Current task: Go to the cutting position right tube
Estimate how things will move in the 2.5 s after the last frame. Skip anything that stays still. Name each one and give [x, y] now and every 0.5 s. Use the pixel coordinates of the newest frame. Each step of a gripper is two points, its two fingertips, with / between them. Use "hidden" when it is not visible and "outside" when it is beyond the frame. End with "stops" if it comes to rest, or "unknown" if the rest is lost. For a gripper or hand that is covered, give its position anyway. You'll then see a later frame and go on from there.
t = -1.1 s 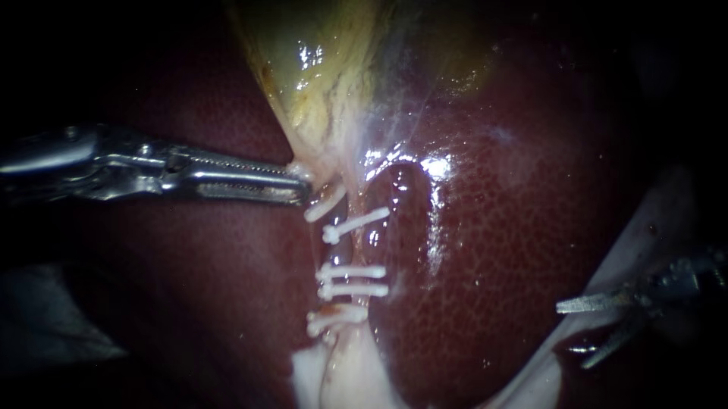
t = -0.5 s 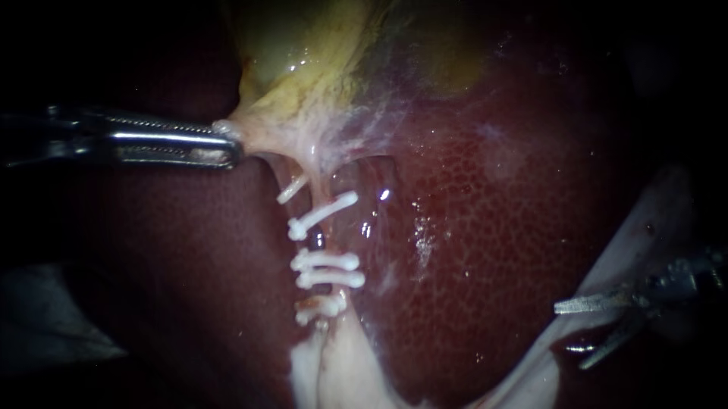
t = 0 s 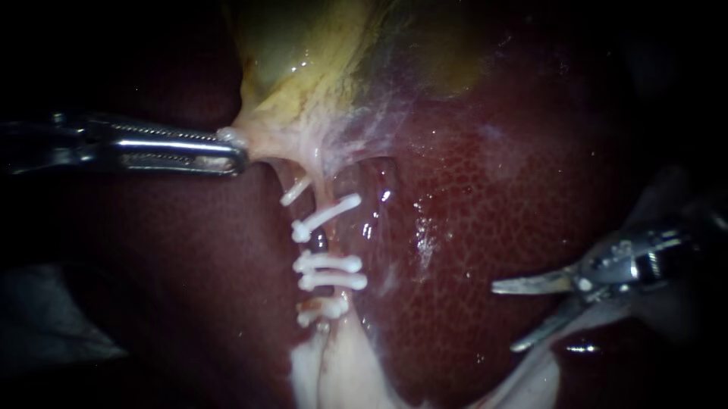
right gripper: [493, 286]/[512, 349] [382, 235]/[388, 297] [350, 229]/[350, 287] [338, 236]/[329, 285] [290, 238]/[294, 285] [251, 232]/[260, 278]

